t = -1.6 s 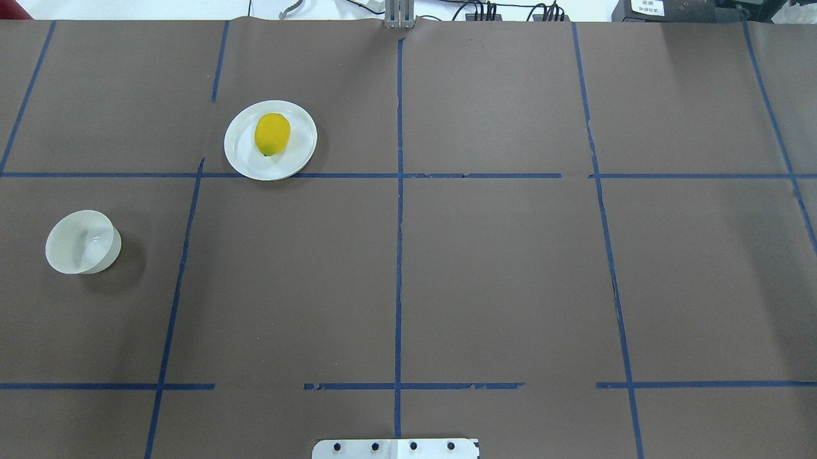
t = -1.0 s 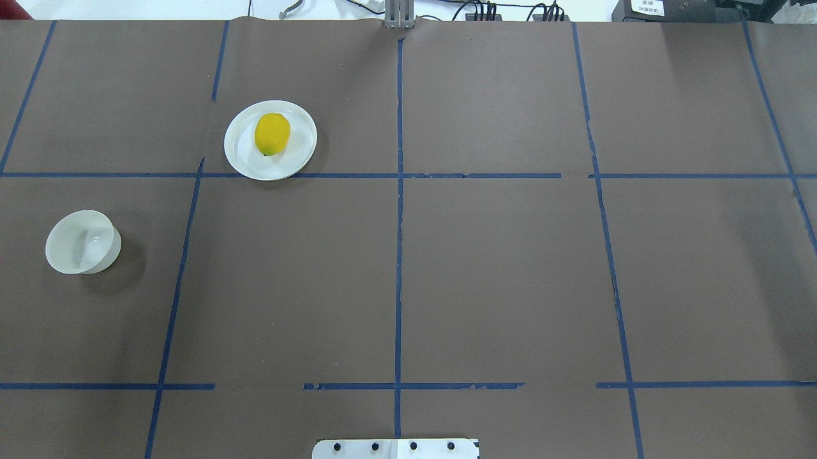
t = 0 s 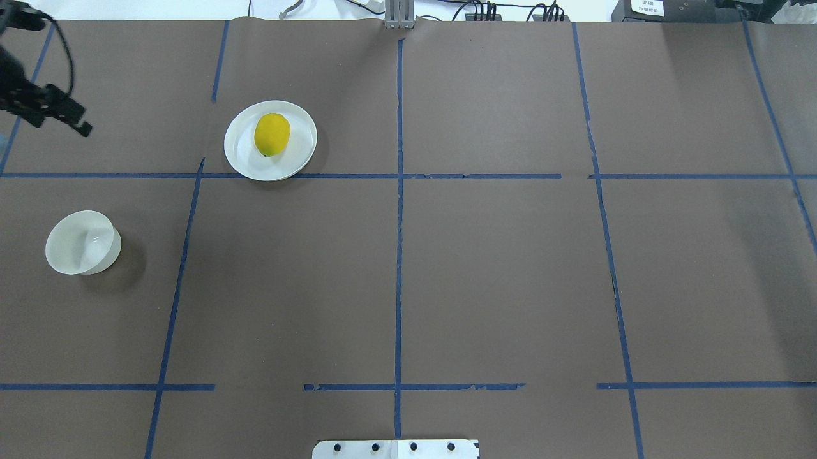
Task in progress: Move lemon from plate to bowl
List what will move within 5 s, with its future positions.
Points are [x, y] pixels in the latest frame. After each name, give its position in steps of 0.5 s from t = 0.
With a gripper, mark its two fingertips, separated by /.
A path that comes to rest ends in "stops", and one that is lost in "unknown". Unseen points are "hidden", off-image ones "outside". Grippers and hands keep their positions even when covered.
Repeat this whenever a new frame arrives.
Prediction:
yellow lemon: [272, 134] [272, 134] [272, 134] [271, 134] [271, 135] [254, 141] [209, 157] [164, 173] [110, 204] [70, 247] [88, 252]
robot's left gripper: [41, 124]/[85, 133] [165, 115]/[208, 116] [221, 106]/[264, 109] [240, 120]/[282, 126] [247, 126]/[288, 133] [253, 135]/[291, 141] [260, 135]/[288, 140] [214, 129]/[243, 130] [81, 217]/[115, 216] [69, 254]/[104, 251] [81, 253]/[115, 250]

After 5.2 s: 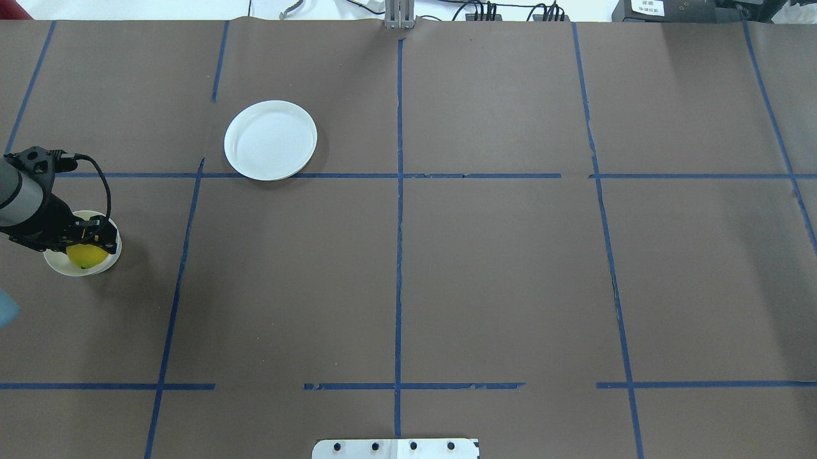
robot's left gripper: [79, 253]/[113, 250] [66, 256]/[103, 253] [16, 222]/[69, 219] outside outside outside outside outside stops

